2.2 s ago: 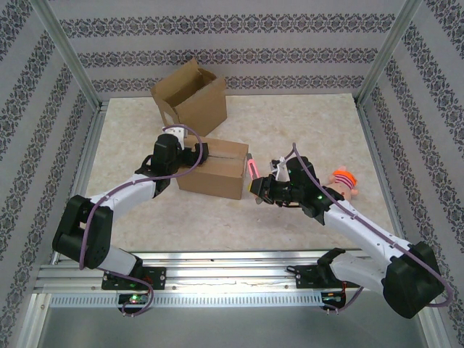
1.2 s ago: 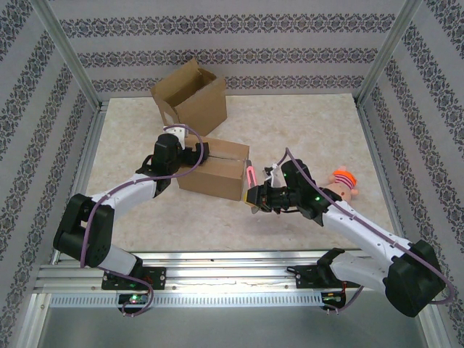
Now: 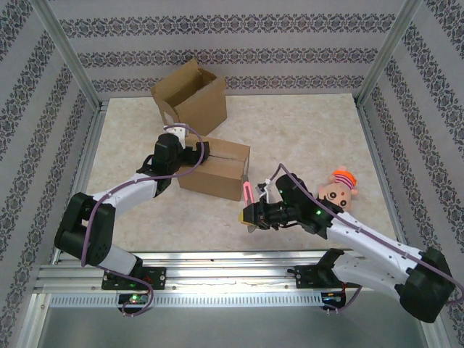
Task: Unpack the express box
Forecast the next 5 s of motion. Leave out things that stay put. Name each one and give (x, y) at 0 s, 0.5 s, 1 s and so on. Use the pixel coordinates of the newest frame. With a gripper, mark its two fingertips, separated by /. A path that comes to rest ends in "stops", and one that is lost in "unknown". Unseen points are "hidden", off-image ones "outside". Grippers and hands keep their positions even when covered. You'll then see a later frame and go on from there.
pink utility knife: (249, 203) (284, 186) (285, 186) (284, 187) (282, 189) stops
robot's left gripper: (182, 143)/(205, 145) (182, 143)/(205, 144) (183, 142)/(207, 144) (180, 136)/(204, 138) (171, 146)/(196, 146) (173, 181)/(179, 180) (179, 181)/(182, 180) (182, 175)/(185, 174) (164, 174)/(182, 169) (173, 162)/(194, 154) (181, 157)/(201, 148)
robot's right gripper: (239, 219)/(241, 221) (270, 199)/(273, 201) (275, 197)/(278, 198) (273, 197)/(275, 199) (274, 193)/(284, 202) (271, 151)/(287, 159) (232, 131)/(249, 135) (227, 150)/(242, 155) (229, 155)/(244, 160) (227, 158)/(242, 163) (226, 160)/(241, 165)

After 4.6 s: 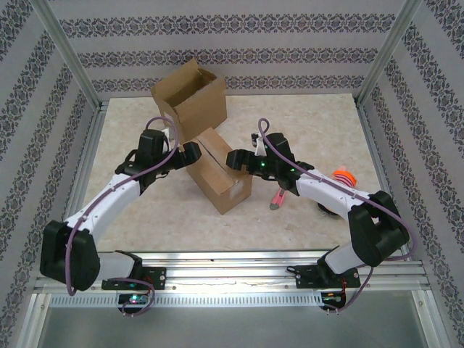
robot's left gripper: (177, 159)/(198, 151) (182, 156)/(201, 147) (183, 159)/(201, 149) (184, 159)/(201, 149) (185, 159)/(202, 150) (185, 161)/(203, 151) (186, 162)/(203, 152) (188, 163)/(204, 154) stops
robot's right gripper: (226, 159)/(241, 163) (226, 161)/(240, 165) (226, 165)/(243, 168) (218, 155)/(242, 151) (215, 161)/(238, 155) (215, 162)/(238, 156) (216, 160)/(239, 151) (218, 159)/(238, 148) (225, 152)/(237, 143) (230, 142)/(239, 133) (236, 134)/(247, 126)

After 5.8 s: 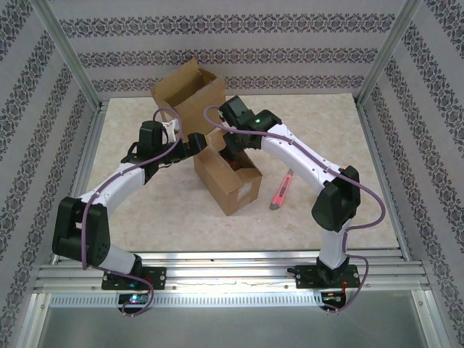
brown plush toy: (231, 173) (231, 173) (231, 173) (226, 176) (221, 176) (223, 174) hidden hidden hidden (223, 177) (225, 177)
robot's left gripper: (191, 149)/(207, 142) (191, 149)/(206, 142) (184, 158)/(201, 152) (183, 153)/(207, 153) (186, 155)/(214, 163) (187, 158)/(212, 169) (195, 159)/(204, 164) (197, 159)/(197, 159) (190, 160)/(190, 160) (190, 159)/(197, 160) (194, 130)/(213, 138)
robot's right gripper: (234, 143)/(243, 137) (238, 145)/(246, 141) (242, 147)/(242, 147) (240, 157)/(241, 157) (237, 157)/(238, 157) (240, 160)/(240, 160) (241, 160)/(241, 160) (243, 164)/(244, 164) (244, 164)/(244, 165) (245, 165)/(245, 165) (248, 159)/(248, 160)

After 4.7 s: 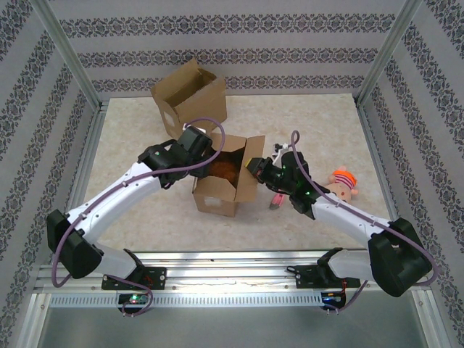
taped cardboard box: (226, 175) (231, 174) (231, 176) (231, 178) (229, 176) (227, 175) (225, 167) (223, 161) (222, 164) (221, 172) (222, 175)
brown plush toy: (223, 177) (227, 177) (227, 178) hidden hidden (225, 178) (225, 173) (223, 167) (223, 169) (222, 175) hidden
robot's left gripper: (183, 156)/(203, 161) (212, 125)/(227, 135) (232, 146)/(243, 162) (224, 146)/(233, 165) (225, 150)/(226, 151) (225, 145)/(225, 145) (221, 134)/(221, 134) (215, 130)/(215, 130) (209, 138)/(209, 138) (200, 147)/(200, 147) (201, 151)/(201, 151)
robot's right gripper: (246, 163)/(246, 163) (249, 160)/(249, 160) (249, 162)/(249, 162) (249, 162)/(250, 163) (250, 163)/(250, 163) (251, 160)/(254, 163) (257, 159)/(266, 162) (264, 170)/(274, 167) (246, 182)/(255, 171) (226, 189)/(226, 189) (220, 180)/(220, 180)

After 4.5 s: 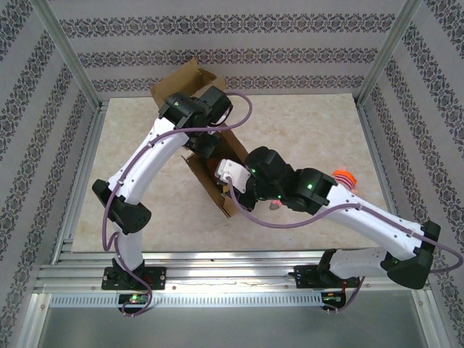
taped cardboard box: (221, 172) (222, 175) (224, 176) (226, 176) (227, 175) (231, 178) (229, 174) (226, 170) (226, 162) (229, 146) (233, 130)
brown plush toy: (222, 175) hidden hidden hidden hidden hidden hidden hidden (248, 157) (285, 146) (323, 136)
robot's left gripper: (200, 147)/(200, 147) (201, 151)/(201, 151) (204, 150)/(204, 150) (204, 150)/(204, 150) (203, 151)/(203, 151) (203, 153)/(203, 153) (201, 151)/(201, 151) (196, 152)/(196, 152) (190, 151)/(191, 151) (187, 147)/(187, 147) (195, 138)/(195, 138)
robot's right gripper: (226, 188)/(226, 188) (220, 180)/(220, 180) (221, 183)/(223, 177) (221, 186)/(228, 172) (223, 179)/(223, 179) (226, 177)/(226, 177) (223, 167)/(223, 167) (227, 159)/(227, 159) (248, 141)/(248, 141) (296, 121)/(296, 121) (335, 129)/(335, 129)

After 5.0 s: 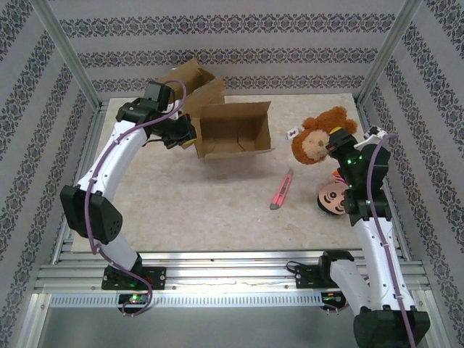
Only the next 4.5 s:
taped cardboard box: (233, 130) (228, 126) (218, 123) stops
brown plush toy: (323, 136) (322, 140) (320, 144) (317, 148) (316, 151) (316, 153) stops
robot's left gripper: (195, 138)/(195, 138) (196, 140)/(197, 138) (193, 138)/(202, 123) (189, 126)/(205, 112) (177, 127)/(196, 122) (164, 134)/(187, 134) (147, 143)/(173, 142) (129, 166)/(155, 162) (130, 172)/(154, 168) (139, 160)/(163, 160)
robot's right gripper: (335, 129)/(335, 129) (336, 134)/(336, 134) (332, 137)/(332, 137) (328, 139)/(328, 139) (326, 142)/(326, 142) (323, 137)/(329, 145) (322, 131)/(337, 148) (333, 143)/(353, 159) (315, 150)/(340, 155) (310, 162)/(335, 166)

